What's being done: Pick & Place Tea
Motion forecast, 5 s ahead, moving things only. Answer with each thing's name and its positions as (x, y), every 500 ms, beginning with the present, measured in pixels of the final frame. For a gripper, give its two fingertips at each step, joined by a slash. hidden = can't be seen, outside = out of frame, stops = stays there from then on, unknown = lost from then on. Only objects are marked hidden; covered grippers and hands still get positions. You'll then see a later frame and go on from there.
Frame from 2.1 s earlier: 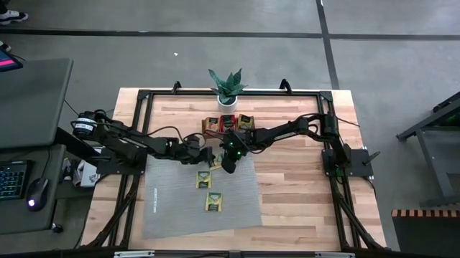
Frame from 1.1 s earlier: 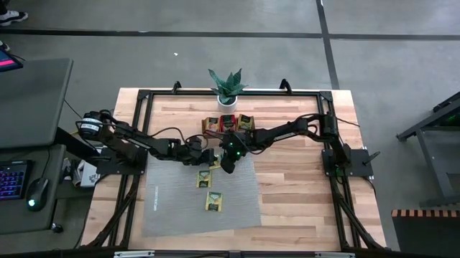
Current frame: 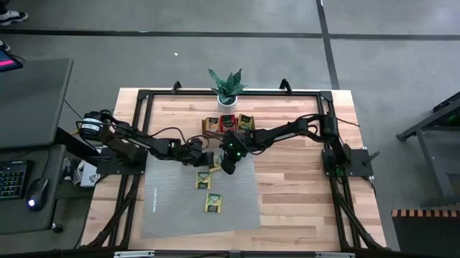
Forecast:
green tea packet: (216, 163) (219, 164) (226, 167) (224, 161) (226, 161) (225, 162) (225, 161) (225, 161) (224, 159) (224, 159) (220, 160)
robot's left gripper: (213, 163)/(213, 163) (215, 162)/(215, 162) (222, 168)/(222, 168) (222, 160)/(222, 160) (221, 159)/(221, 159) (221, 159)/(221, 159) stops
robot's right gripper: (224, 165)/(224, 165) (226, 161)/(226, 161) (233, 164)/(233, 164) (229, 163)/(229, 161) (223, 159)/(223, 153) (220, 162)/(220, 156) (219, 161)/(219, 155) (219, 159)/(219, 158) (220, 154)/(220, 154) (223, 152)/(223, 152) (226, 154)/(226, 154)

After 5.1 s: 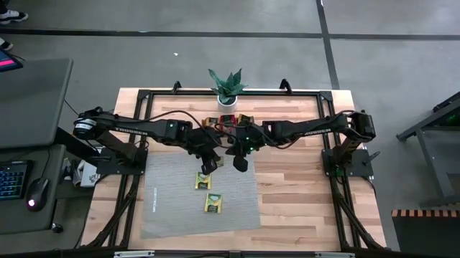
green tea packet: (218, 160) (218, 159) (218, 159) (218, 159) (220, 159) (224, 159) (237, 148) (246, 128) (245, 123) stops
robot's left gripper: (218, 158)/(218, 158) (218, 157)/(218, 157) (219, 157)/(219, 157) (219, 156)/(219, 156) (219, 157)/(219, 157) (218, 150)/(220, 159) (199, 129)/(205, 139) (200, 138)/(205, 146) (207, 138)/(209, 145) stops
robot's right gripper: (226, 154)/(226, 154) (225, 157)/(225, 156) (220, 160)/(221, 154) (220, 159)/(220, 157) (221, 156)/(221, 156) (224, 156)/(224, 156) (238, 147)/(238, 147) (251, 126)/(251, 126) (251, 118)/(251, 118) stops

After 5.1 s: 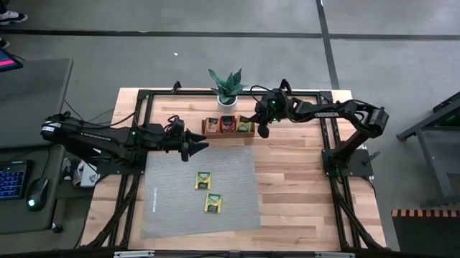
robot's left gripper: (207, 138)/(209, 144) (207, 138)/(209, 144) (206, 139)/(209, 145) (206, 139)/(209, 145) (206, 139)/(209, 145) (203, 150)/(205, 157) (199, 164)/(201, 172) (203, 188)/(207, 197) (207, 201)/(211, 209) (198, 206)/(202, 214) (199, 205)/(203, 213)
robot's right gripper: (248, 120)/(248, 120) (249, 118)/(249, 118) (250, 119)/(250, 119) (249, 120)/(249, 120) (249, 122)/(250, 117) (250, 131)/(250, 125) (244, 156)/(244, 150) (239, 178)/(239, 172) (228, 196)/(227, 189) (223, 207)/(221, 201) (217, 206)/(216, 200)

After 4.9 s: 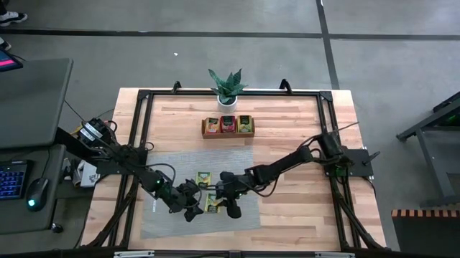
robot's left gripper: (200, 205)/(204, 213) (199, 205)/(204, 213) (199, 206)/(205, 211) (199, 207)/(208, 206) (204, 206)/(212, 205) (207, 206)/(213, 205) (208, 206)/(208, 206) (207, 206)/(207, 206) (204, 201)/(204, 201) (207, 210)/(207, 210) (202, 214)/(208, 215)

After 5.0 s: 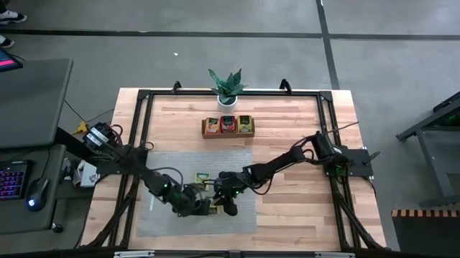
robot's left gripper: (202, 214)/(208, 215) (203, 217)/(212, 214) (206, 216)/(215, 212) (210, 212)/(218, 208) (211, 214)/(220, 211) (212, 214)/(220, 211) (213, 214)/(215, 213) (210, 218)/(210, 218) (210, 216)/(210, 216) (214, 209)/(214, 209) (215, 205)/(215, 205)

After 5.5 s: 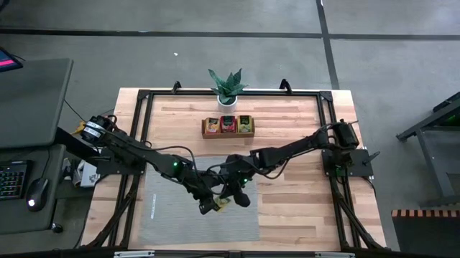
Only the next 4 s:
green tea packet: (221, 203) (219, 196) (232, 173) (250, 146) (249, 144) (247, 143) (245, 140) (244, 138) (243, 137)
robot's left gripper: (216, 204)/(216, 204) (209, 199)/(210, 202) (202, 174)/(204, 177) (214, 153)/(216, 156) (239, 145)/(241, 148) (242, 145)/(243, 148) (243, 147)/(243, 155) (241, 138)/(243, 145) (241, 139)/(241, 140)
robot's right gripper: (220, 198)/(220, 198) (222, 196)/(222, 196) (227, 178)/(227, 178) (261, 145)/(261, 145) (258, 141)/(258, 141) (255, 141)/(255, 141) stops

